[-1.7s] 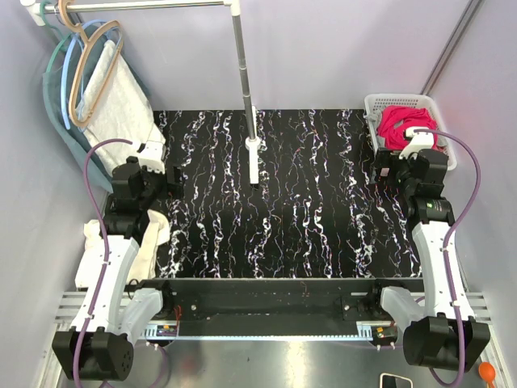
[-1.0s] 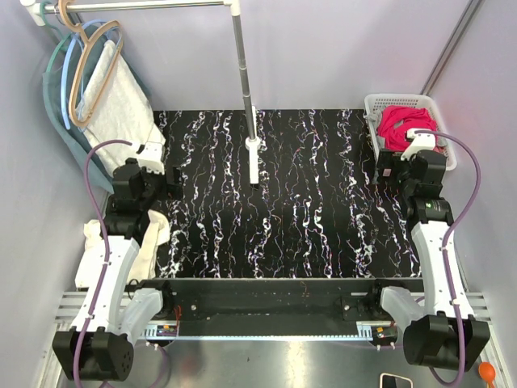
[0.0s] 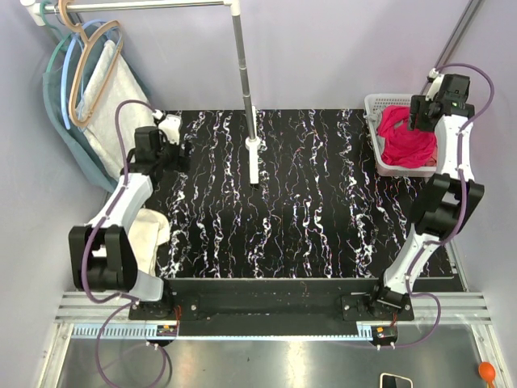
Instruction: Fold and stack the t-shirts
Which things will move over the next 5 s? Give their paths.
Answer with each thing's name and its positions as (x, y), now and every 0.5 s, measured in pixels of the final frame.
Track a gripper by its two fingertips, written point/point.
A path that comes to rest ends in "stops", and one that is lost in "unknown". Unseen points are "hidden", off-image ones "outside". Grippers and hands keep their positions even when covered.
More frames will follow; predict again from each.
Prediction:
red t-shirt: (406, 137) (406, 137) (406, 137) (406, 137) (407, 137) (408, 136) (443, 113) (400, 147) (363, 171) (338, 197) (317, 210)
left gripper: (185, 171)/(189, 145) (186, 172)/(191, 146) (187, 174)/(193, 148) (189, 175)/(194, 149) (189, 176)/(195, 151) (189, 176)/(195, 151) (189, 175)/(195, 148) (184, 175)/(191, 145) (191, 178)/(199, 149) (202, 182)/(211, 154) (207, 183)/(217, 156)
right gripper: (410, 129)/(414, 99) (407, 134)/(410, 105) (404, 139)/(407, 110) (404, 139)/(406, 111) (408, 134)/(410, 115) (417, 127)/(417, 122) (461, 79)/(462, 74) (421, 93)/(422, 88) (381, 123)/(382, 119) (343, 157)/(345, 153) (305, 176)/(308, 174)

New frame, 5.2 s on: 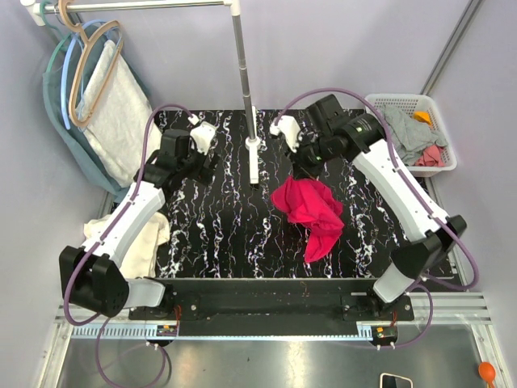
red t-shirt: (312, 211) (297, 192) (292, 187) (292, 187) (292, 187) (293, 185) (294, 183) (296, 180) (294, 180) stops
left gripper: (207, 183)/(217, 156) (207, 182)/(217, 156) (227, 200)/(242, 178) (256, 230)/(275, 213) (279, 253)/(296, 239) (279, 245)/(293, 234) (273, 227)/(281, 220) (266, 208)/(270, 206) (260, 204)/(263, 202) (256, 203)/(259, 200) (254, 200)/(257, 198)
right gripper: (294, 177)/(297, 175) (302, 157)/(284, 144) (318, 179)/(296, 162) (342, 202)/(323, 182) (359, 202)/(344, 182) (359, 202)/(344, 183) (357, 202)/(343, 183) (356, 201)/(342, 183) (340, 198)/(329, 177) (329, 197)/(321, 173) (330, 196)/(323, 175)

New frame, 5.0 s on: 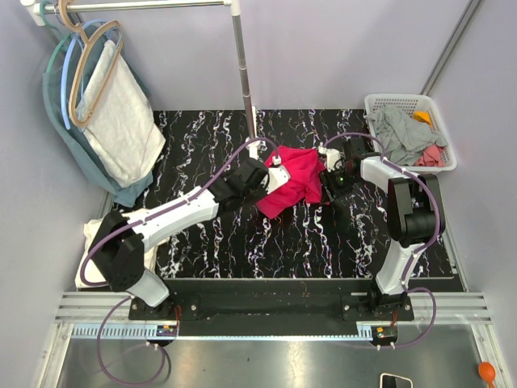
red t-shirt: (292, 179) (288, 174) (310, 161) (294, 154) (287, 169) (292, 197) (294, 203) stops
left gripper: (255, 203)/(258, 200) (237, 176)/(240, 173) (221, 133)/(224, 129) (187, 123)/(190, 119) (165, 124)/(168, 119) (189, 140)/(192, 137) (228, 154)/(231, 151) (228, 154)/(232, 151) (228, 156)/(231, 153) (227, 158)/(230, 155) (227, 162)/(230, 159)
right gripper: (329, 199)/(321, 177) (347, 170)/(342, 159) (373, 132)/(371, 127) (390, 132)/(388, 127) (403, 135)/(400, 130) (388, 146)/(381, 136) (350, 168)/(332, 146) (295, 231)/(268, 217) (271, 262)/(243, 253) (264, 273)/(236, 266) (257, 269)/(240, 264)

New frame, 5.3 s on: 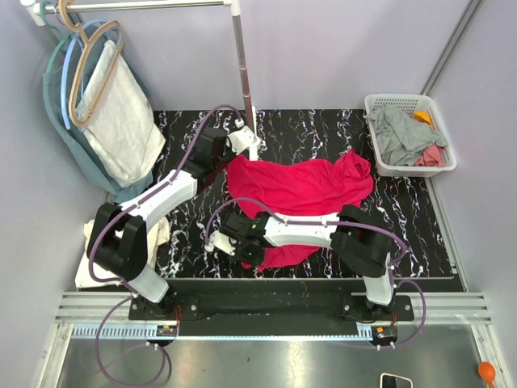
red t-shirt: (294, 205) (291, 188) (288, 167) (270, 123) (282, 114) (291, 137) (278, 121) (280, 120) (303, 169) (291, 193) (290, 197)
left gripper: (227, 165)/(230, 162) (217, 155)/(221, 151) (205, 141)/(209, 138) (188, 94)/(191, 90) (170, 108)/(173, 104) (162, 124)/(166, 120) (176, 84)/(179, 80) (177, 117)/(181, 113) (189, 196)/(192, 193) (200, 224)/(202, 220) (202, 239)/(205, 235)
right gripper: (251, 264)/(246, 261) (289, 212)/(286, 209) (337, 148)/(335, 144) (365, 76)/(362, 72) (389, 59)/(387, 54) (424, 78)/(421, 73) (381, 35)/(379, 30) (371, 83)/(368, 78) (371, 167)/(369, 163) (365, 217)/(363, 213) (365, 227)/(362, 223)

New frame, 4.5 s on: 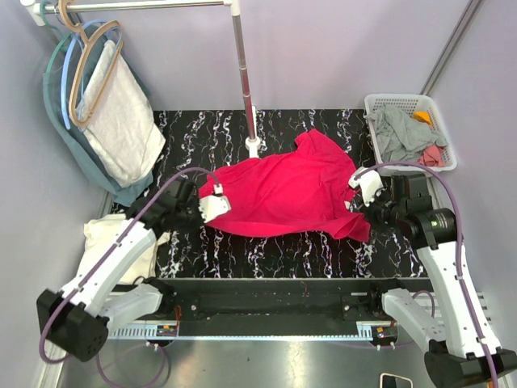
red t-shirt: (291, 192) (290, 197) (289, 200) (301, 165) (288, 144) (287, 164) (283, 160) (272, 97) (285, 160) (288, 193) (282, 204)
left gripper: (200, 223)/(202, 220) (202, 238)/(204, 235) (204, 248)/(206, 245) (194, 167)/(198, 164) (178, 131)/(181, 126) (161, 145)/(164, 141) (173, 114)/(176, 110) (169, 92)/(173, 88) (185, 183)/(188, 180) (193, 236)/(197, 232) (185, 249)/(205, 238)
right gripper: (365, 217)/(363, 213) (365, 227)/(362, 223) (365, 232)/(363, 228) (386, 138)/(384, 134) (404, 103)/(401, 98) (429, 121)/(426, 116) (405, 91)/(403, 87) (383, 65)/(381, 60) (373, 171)/(371, 167) (371, 232)/(366, 227) (376, 254)/(355, 235)

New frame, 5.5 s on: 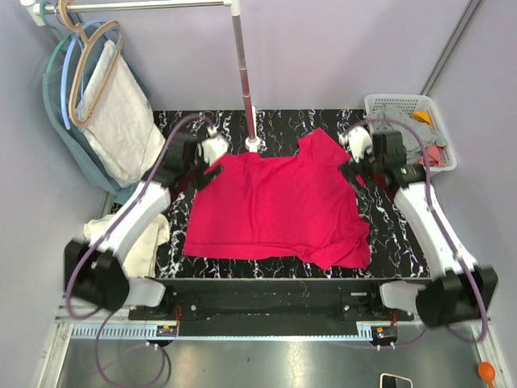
red t-shirt: (282, 204) (282, 204) (282, 204) (282, 204) (282, 201) (282, 196) (281, 192) stops
left gripper: (200, 188)/(221, 168) (213, 168)/(231, 152) (216, 160)/(229, 148) (215, 165)/(229, 153) (215, 159)/(221, 154) (215, 156)/(220, 152) (215, 152)/(219, 149) (209, 176)/(224, 166) (204, 200)/(229, 184) (203, 235)/(232, 222) (204, 237)/(233, 223)
right gripper: (360, 190)/(342, 168) (332, 155)/(317, 133) (325, 148)/(315, 129) (325, 149)/(315, 131) (326, 148)/(316, 130) (327, 145)/(316, 128) (327, 143)/(316, 126) (332, 169)/(317, 149) (337, 194)/(317, 173) (355, 244)/(326, 227) (360, 247)/(331, 234)

